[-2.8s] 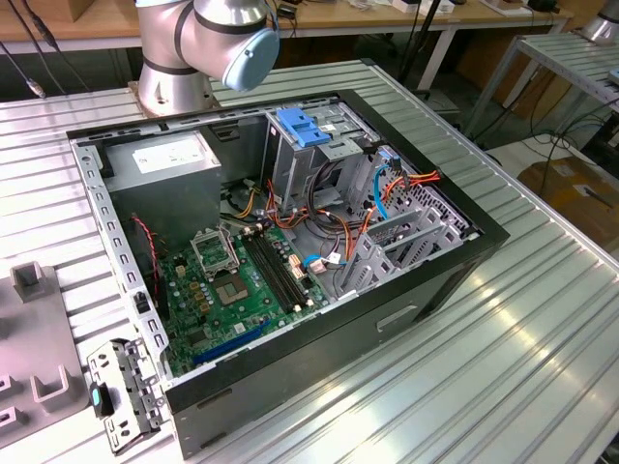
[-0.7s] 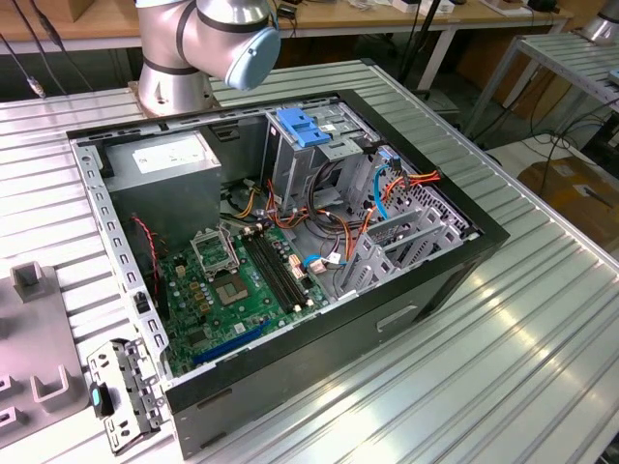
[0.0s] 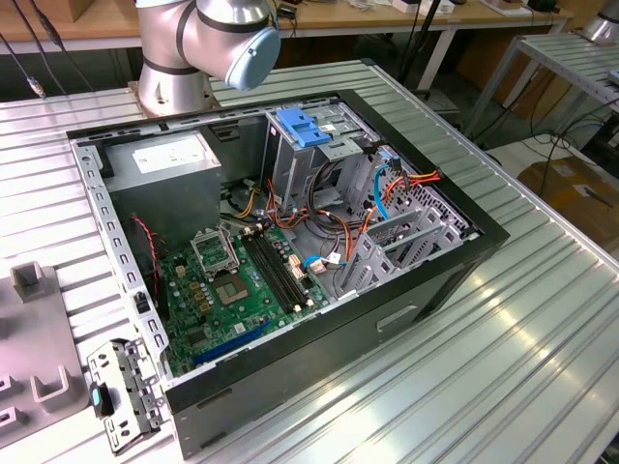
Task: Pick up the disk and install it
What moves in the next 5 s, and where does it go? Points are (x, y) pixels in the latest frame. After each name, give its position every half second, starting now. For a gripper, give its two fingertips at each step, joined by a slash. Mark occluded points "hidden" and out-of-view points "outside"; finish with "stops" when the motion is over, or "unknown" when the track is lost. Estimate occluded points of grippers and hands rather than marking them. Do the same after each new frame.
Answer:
hard disk in blue caddy: hidden hidden hidden hidden hidden (1, 160) (4, 153) (11, 129) (15, 108) (21, 92) (23, 85)

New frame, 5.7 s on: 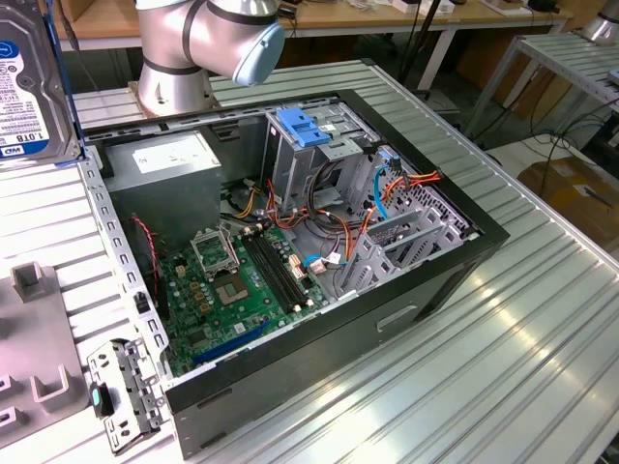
hard disk in blue caddy: (23, 85) (25, 84) (28, 83) (34, 82) (40, 80) (47, 80) (53, 79) (60, 78) (64, 77) (64, 77) (73, 77)
gripper: outside outside outside outside outside outside outside (2, 39)/(6, 57) (4, 39)/(9, 57) (5, 39)/(9, 57) (14, 38)/(19, 56)

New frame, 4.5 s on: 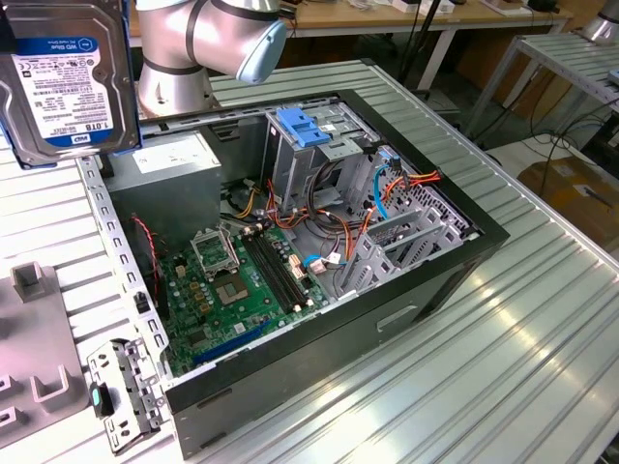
hard disk in blue caddy: (64, 77) (73, 77) (87, 75) (104, 73) (108, 72) (109, 72) (114, 76) (125, 79) (144, 77) (157, 75) (167, 74)
gripper: (5, 39)/(9, 57) (14, 38)/(19, 56) (35, 37)/(41, 54) (54, 35)/(61, 52) (61, 35)/(67, 51) (61, 35)/(68, 52) (65, 41)/(73, 58) (82, 41)/(90, 58) (100, 40)/(109, 56) (115, 39)/(124, 55) (128, 38)/(137, 54)

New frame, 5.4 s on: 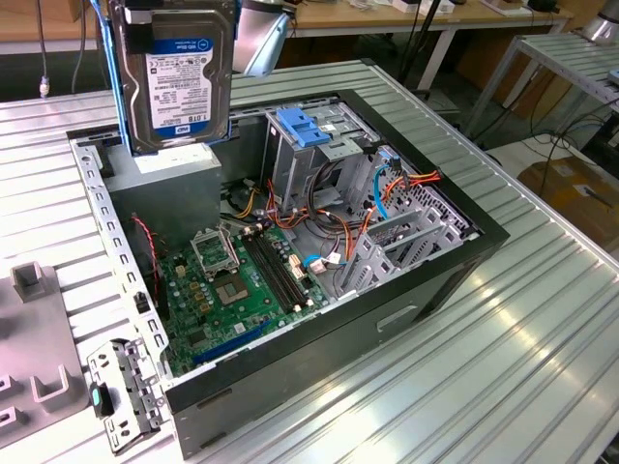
hard disk in blue caddy: (176, 73) (179, 72) (180, 72) (180, 73) (183, 75) (188, 75) (199, 73) (207, 72) (215, 72) (223, 70) (227, 70)
gripper: (136, 38)/(145, 53) (139, 38)/(149, 53) (139, 38)/(149, 53) (140, 38)/(149, 53) (142, 41)/(152, 57) (147, 41)/(157, 57) (161, 40)/(171, 56) (171, 40)/(182, 55) (179, 39)/(190, 54) (188, 39)/(199, 54) (191, 39)/(202, 54)

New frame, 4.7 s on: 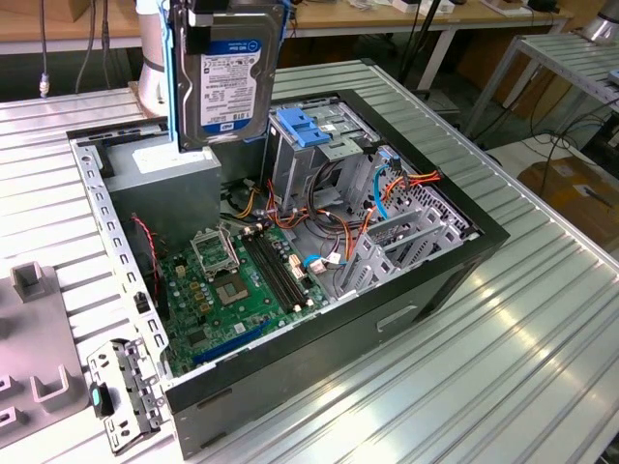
hard disk in blue caddy: (226, 70) (227, 71) (228, 71) (228, 72) (229, 72) (232, 76) (235, 80) (237, 83) (240, 87) (243, 90) (246, 93)
gripper: (190, 39)/(202, 53) (192, 40)/(203, 55) (192, 41)/(203, 56) (192, 41)/(204, 56) (192, 41)/(204, 56) (196, 45)/(208, 60) (201, 51)/(213, 67) (202, 53)/(215, 69) (203, 53)/(215, 69) (203, 54)/(215, 70) (207, 59)/(220, 75)

